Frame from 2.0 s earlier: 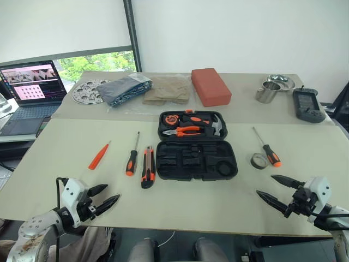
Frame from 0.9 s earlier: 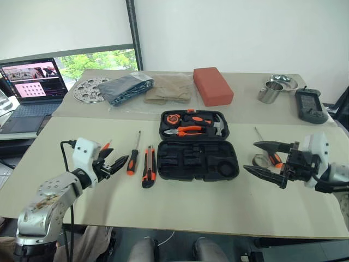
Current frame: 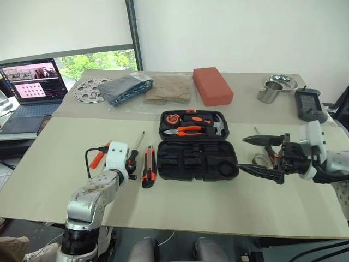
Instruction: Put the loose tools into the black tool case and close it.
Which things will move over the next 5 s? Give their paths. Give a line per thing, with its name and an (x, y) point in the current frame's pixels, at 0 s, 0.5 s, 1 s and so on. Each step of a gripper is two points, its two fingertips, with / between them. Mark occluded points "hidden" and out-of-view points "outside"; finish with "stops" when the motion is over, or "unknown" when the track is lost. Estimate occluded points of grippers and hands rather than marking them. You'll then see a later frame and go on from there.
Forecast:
black and orange Phillips screwdriver: (134, 155) (129, 153) (147, 150) (172, 148) (185, 145) stops
left gripper: (127, 161)/(136, 163) (123, 159)/(131, 161) (139, 153)/(144, 157) (162, 147)/(163, 152) (174, 142)/(173, 149) (175, 141)/(174, 149) (177, 137)/(177, 148) (183, 137)/(182, 144) (185, 138)/(184, 144) (187, 139)/(186, 143) (190, 141)/(189, 145)
right gripper: (242, 140)/(236, 165) (245, 136)/(240, 161) (262, 141)/(253, 164) (281, 148)/(268, 169) (289, 151)/(273, 171) (292, 148)/(275, 169) (292, 148)/(274, 170) (292, 149)/(275, 170) (293, 149)/(275, 171) (293, 150)/(276, 171) (295, 152)/(277, 172)

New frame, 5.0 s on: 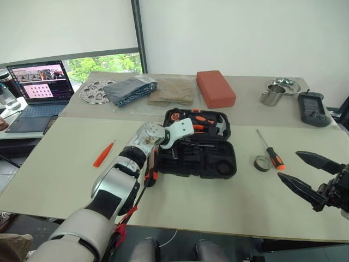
black and orange Phillips screwdriver: (185, 145) (184, 144) (184, 143) (183, 142) stops
black and orange flathead screwdriver: (272, 153) (272, 152) (272, 151) (272, 150) (272, 148) (274, 147) (269, 144) (247, 129) (203, 140) (203, 147) (203, 149)
orange voltage tester pen: (104, 154) (102, 154) (101, 154) (100, 155) (98, 156) (98, 156) (98, 156) (95, 158) (100, 154) stops
black tool case: (197, 145) (196, 144) (195, 144) (194, 143) (193, 142) (193, 142) (192, 142) (190, 142) (194, 142) (193, 142) (191, 144)
left gripper: (190, 141)/(189, 145) (187, 117)/(190, 127) (177, 107)/(179, 131) (148, 124)/(154, 151) (147, 124)/(153, 152) (146, 124)/(152, 151) (146, 124)/(152, 151) (139, 126)/(146, 153) (113, 129)/(123, 154) (113, 133)/(124, 158) (113, 133)/(124, 158)
right gripper: (295, 152)/(277, 172) (296, 145)/(274, 160) (290, 138)/(269, 145) (277, 145)/(266, 147) (276, 141)/(266, 145) (274, 141)/(265, 144) (267, 139)/(259, 143) (244, 124)/(238, 129) (204, 136)/(202, 142) (205, 143)/(202, 149) (202, 141)/(201, 154)

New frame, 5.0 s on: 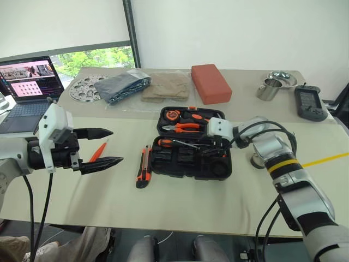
left gripper: (113, 133)/(124, 158) (116, 130)/(126, 156) (117, 129)/(126, 155) (117, 129)/(126, 155) (118, 130)/(127, 156) (118, 130)/(127, 156) (111, 134)/(122, 156) (98, 140)/(113, 155) (91, 148)/(108, 158) (86, 153)/(104, 160) (95, 154)/(100, 157)
right gripper: (202, 141)/(201, 154) (200, 124)/(197, 133) (199, 140)/(197, 147) (196, 141)/(195, 146) (197, 145)/(196, 148) (196, 146)/(195, 150) (198, 141)/(195, 147) (222, 136)/(217, 151) (249, 141)/(242, 162) (270, 148)/(264, 174) (275, 147)/(267, 171)

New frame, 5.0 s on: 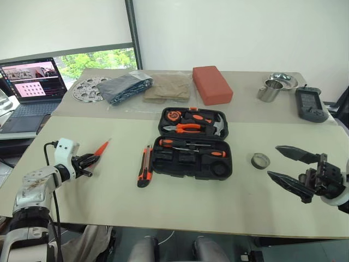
orange voltage tester pen: (98, 153) (151, 129) (162, 138) (172, 146) (181, 153) stops
left gripper: (95, 154)/(100, 157) (146, 128)/(149, 134) (157, 135)/(158, 141) (167, 142)/(167, 149) (176, 148)/(174, 154) (175, 147)/(173, 155) (174, 147)/(172, 156) (183, 120)/(181, 138) (186, 126)/(184, 136) (177, 142)/(177, 147) (173, 148)/(174, 152)
right gripper: (275, 147)/(267, 171) (274, 150)/(265, 175) (275, 153)/(265, 178) (277, 156)/(265, 181) (278, 158)/(264, 183) (279, 156)/(264, 181) (277, 152)/(262, 177) (276, 153)/(261, 178) (275, 154)/(260, 179) (274, 158)/(260, 183) (275, 160)/(261, 184)

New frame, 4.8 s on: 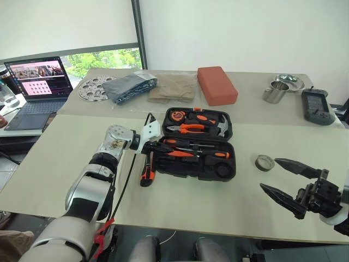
orange and black utility knife: (148, 166) (148, 166) (148, 166) (148, 166) (149, 166) (149, 166) (149, 166) (149, 166) (147, 166) (142, 162) (142, 149)
left gripper: (173, 148)/(173, 151) (174, 149)/(175, 152) (176, 146)/(176, 150) (155, 130)/(159, 136) (143, 154)/(157, 155) (140, 170)/(160, 171) (142, 175)/(161, 178) (142, 175)/(160, 178) (141, 173)/(157, 175) (135, 168)/(146, 171) (134, 154)/(144, 159)

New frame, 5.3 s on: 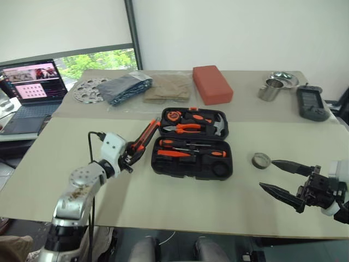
black and orange Phillips screwdriver: (181, 144) (174, 144) (174, 144) (175, 144) (177, 144) stops
black and orange flathead screwdriver: (203, 152) (196, 151) (196, 151) (197, 151) (199, 152) stops
orange and black utility knife: (144, 139) (159, 148) (174, 165) (176, 166) (178, 166) stops
black tool case: (193, 144) (186, 144) (185, 144) (187, 144) (189, 144) stops
left gripper: (135, 142)/(145, 149) (147, 148)/(152, 157) (161, 160)/(159, 170) (162, 160)/(160, 172) (177, 130)/(173, 153) (184, 145)/(182, 156) (187, 160)/(185, 163) (187, 162)/(186, 165) (186, 151)/(185, 162) (181, 139)/(181, 163) (168, 145)/(170, 173)
right gripper: (271, 161)/(259, 183) (272, 164)/(261, 186) (272, 168)/(263, 192) (272, 168)/(263, 193) (272, 167)/(263, 192) (272, 167)/(263, 192) (272, 168)/(263, 193) (272, 168)/(262, 193) (268, 160)/(258, 183) (261, 151)/(251, 171) (258, 157)/(251, 176)

